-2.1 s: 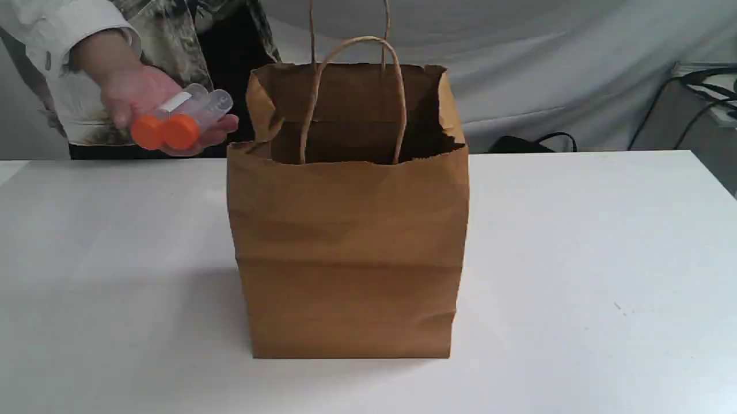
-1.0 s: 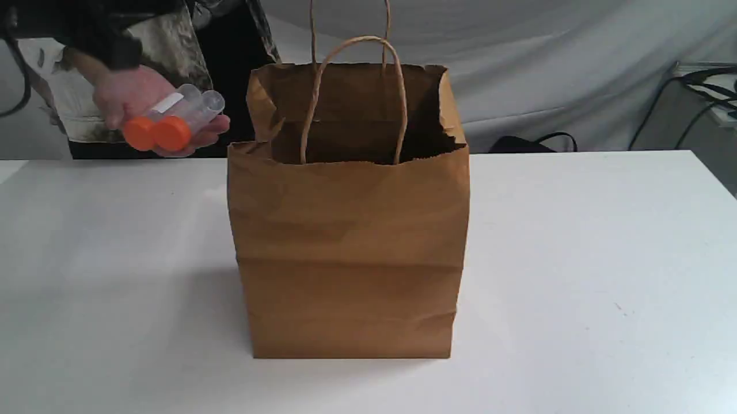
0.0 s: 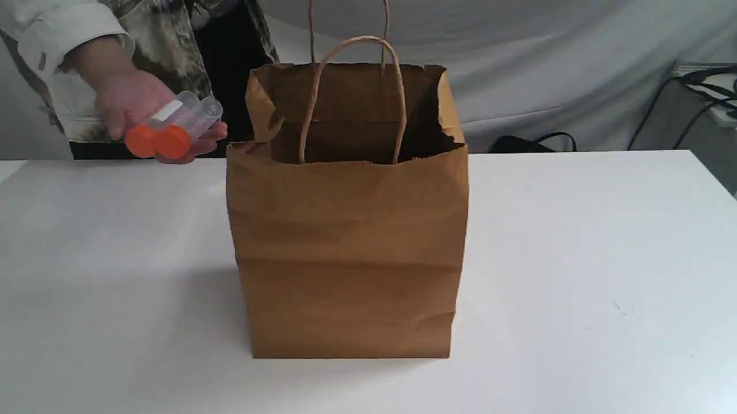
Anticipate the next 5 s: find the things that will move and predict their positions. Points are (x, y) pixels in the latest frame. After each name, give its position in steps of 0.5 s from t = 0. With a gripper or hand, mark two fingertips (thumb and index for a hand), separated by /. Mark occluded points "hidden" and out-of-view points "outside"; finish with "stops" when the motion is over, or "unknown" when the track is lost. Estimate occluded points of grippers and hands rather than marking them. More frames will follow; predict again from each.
brown paper bag: (349, 209) (349, 209) (349, 209) (348, 209) (348, 209) (349, 209) (352, 207) (371, 197) stops
labelled orange-capped tube: (160, 125) (160, 135) (159, 140) (159, 143) (159, 143) (160, 145) (164, 146) stops
clear orange-capped tube: (188, 129) (187, 140) (185, 145) (184, 148) (185, 149) (186, 150) (188, 152) stops
left gripper: outside outside outside outside (288, 101)/(257, 133) (301, 103)/(274, 126) (288, 116)/(279, 121) stops
right gripper: outside outside outside outside outside outside outside outside outside (523, 41)/(499, 76) (415, 68)/(389, 107)
hand on the left: (115, 137)/(170, 161) (114, 151)/(175, 171) (113, 155)/(179, 177) (113, 158)/(181, 181) (113, 158)/(181, 181) (116, 158)/(182, 181) (119, 160)/(186, 183) stops

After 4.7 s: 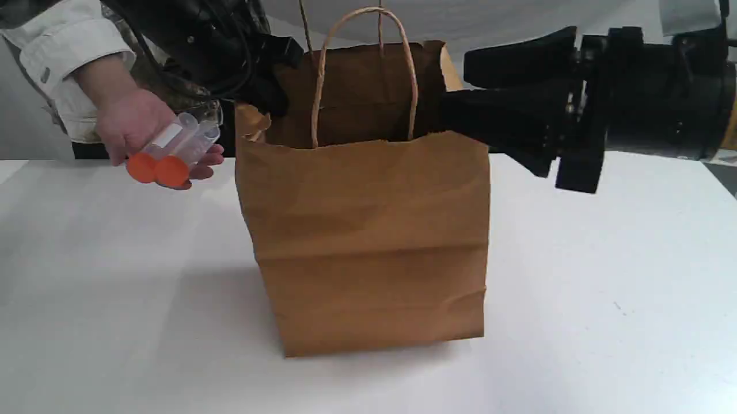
brown paper bag: (366, 199) (366, 199) (374, 189) (382, 179) (389, 169) (394, 168) (380, 177) (366, 186) (355, 192) (354, 195) (352, 198)
left gripper: (283, 113)/(278, 118) (283, 113)/(278, 118) (274, 135)/(268, 141) (265, 157)/(259, 164) (256, 179)/(250, 187) (259, 190)/(253, 198) (260, 159)/(254, 166) (260, 128)/(254, 133) (266, 110)/(260, 115) outside outside
right gripper: (465, 67)/(438, 108) (381, 69)/(357, 107) (383, 46)/(366, 72) (386, 23)/(375, 38) (388, 0)/(383, 3) (391, 0)/(386, 2) (386, 33)/(374, 46) (381, 65)/(362, 89) (385, 77)/(350, 114) outside outside
hand on the left: (116, 163)/(185, 186) (117, 167)/(188, 190) outside outside outside outside outside outside (176, 146)/(180, 165) stops

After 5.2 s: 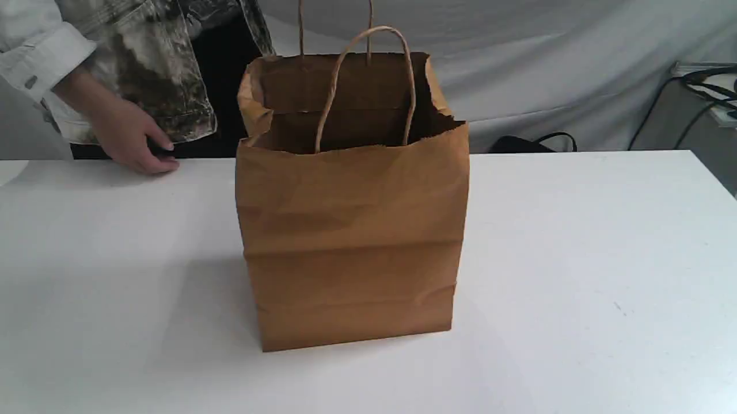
hand on the left: (172, 147)/(177, 166) (160, 157)/(154, 168) (170, 159)/(159, 171) (169, 168)/(158, 175) (178, 152)/(171, 161) (187, 111)/(186, 124) (167, 78)/(168, 92) (154, 69)/(157, 83) (155, 76)/(158, 89) (146, 90)/(150, 102) (152, 123)/(153, 139)

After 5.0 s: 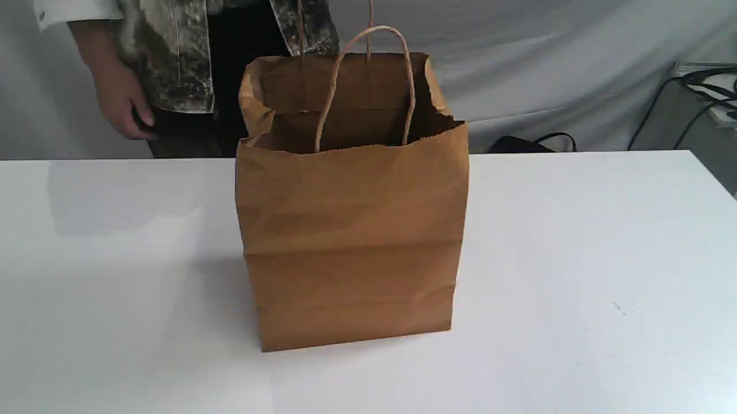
hand on the left: (152, 123)/(153, 139) (145, 146)/(138, 156) (138, 151)/(127, 158) (142, 154)/(128, 161) (134, 154)/(122, 161) stops

